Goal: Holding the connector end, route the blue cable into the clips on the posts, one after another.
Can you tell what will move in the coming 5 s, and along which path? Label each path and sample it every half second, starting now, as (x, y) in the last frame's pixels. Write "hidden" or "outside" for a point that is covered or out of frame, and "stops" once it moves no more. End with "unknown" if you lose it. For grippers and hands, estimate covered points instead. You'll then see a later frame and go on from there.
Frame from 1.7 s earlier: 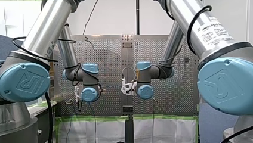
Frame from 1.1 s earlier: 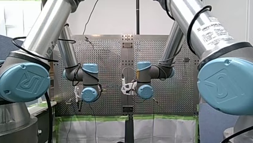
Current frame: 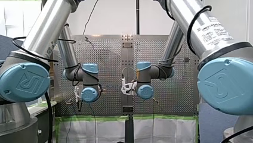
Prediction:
blue cable: (92, 111) (92, 111) (92, 111) (92, 111) (92, 112) (91, 114) (91, 114) (90, 111) (90, 108) (89, 104) (91, 96)
robot's left gripper: (99, 87) (99, 87) (99, 87) (99, 87) (99, 87) (99, 90) (99, 90) (99, 90) (100, 88) (98, 81) (99, 68)
robot's right gripper: (135, 85) (135, 85) (135, 85) (135, 85) (135, 85) (134, 94) (134, 96) (134, 96) (135, 90) (128, 72) (127, 61)

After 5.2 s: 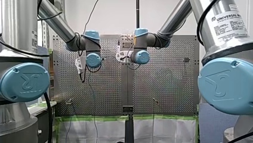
blue cable: (93, 93) (91, 86) (85, 83) (82, 80) (80, 78) (77, 78) (76, 79) (76, 79) (75, 79) stops
robot's left gripper: (98, 60) (93, 48) (88, 47) (85, 40) (83, 35) (81, 36) (80, 37) (80, 38) stops
robot's right gripper: (126, 56) (123, 50) (120, 45) (118, 40) (117, 35) (113, 36) (111, 37) (109, 38) (109, 36) (109, 37) (111, 39)

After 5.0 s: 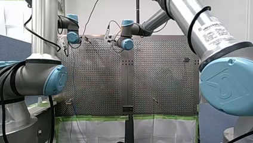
blue cable: (74, 79) (76, 80) (78, 80) (80, 80) (78, 80) (81, 80) (82, 80) stops
robot's left gripper: (79, 39) (80, 42) (81, 41) (81, 43) (80, 45) (79, 46) (80, 39) (83, 38) (84, 37) (85, 34) (84, 34)

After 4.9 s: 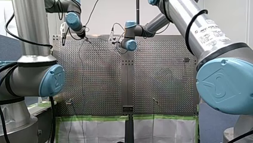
blue cable: (83, 79) (82, 79) (83, 79) (83, 79) (83, 79) (83, 79) (83, 79) (82, 79) (80, 79) (78, 78) (76, 77)
robot's left gripper: (84, 34) (85, 34) (93, 35) (96, 37) (96, 39) (97, 42) (96, 42) (95, 41) (95, 41) (99, 45) (104, 52)
robot's right gripper: (115, 41) (115, 41) (115, 41) (115, 41) (115, 41) (115, 41) (115, 41) (114, 41) (115, 42) (118, 45) (121, 52)

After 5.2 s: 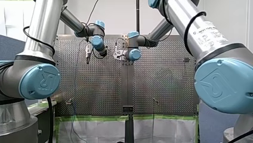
blue cable: (75, 77) (74, 78) (75, 79) (78, 79) (81, 79) (85, 79) (88, 79) (91, 80) (94, 80) (96, 80) (98, 79)
robot's left gripper: (106, 53) (108, 60) (113, 68) (116, 77) (116, 80) (121, 85) (123, 96) (125, 101) (130, 100) (133, 102) (141, 104)
robot's right gripper: (122, 56) (127, 67) (130, 74) (132, 79) (138, 85) (143, 97) (148, 100) (152, 107) (157, 109) (160, 108) (162, 108)

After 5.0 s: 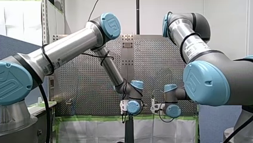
blue cable: (98, 79) (101, 78) (104, 76) (106, 75) (108, 75) stops
robot's left gripper: (141, 104) (145, 103) (151, 105) (154, 105) (153, 104) (154, 107) (153, 105) (152, 105) (152, 106) (151, 104) (150, 102)
robot's right gripper: (162, 108) (165, 105) (170, 106) (171, 105) (170, 108) (173, 108) (172, 105) (172, 105) stops

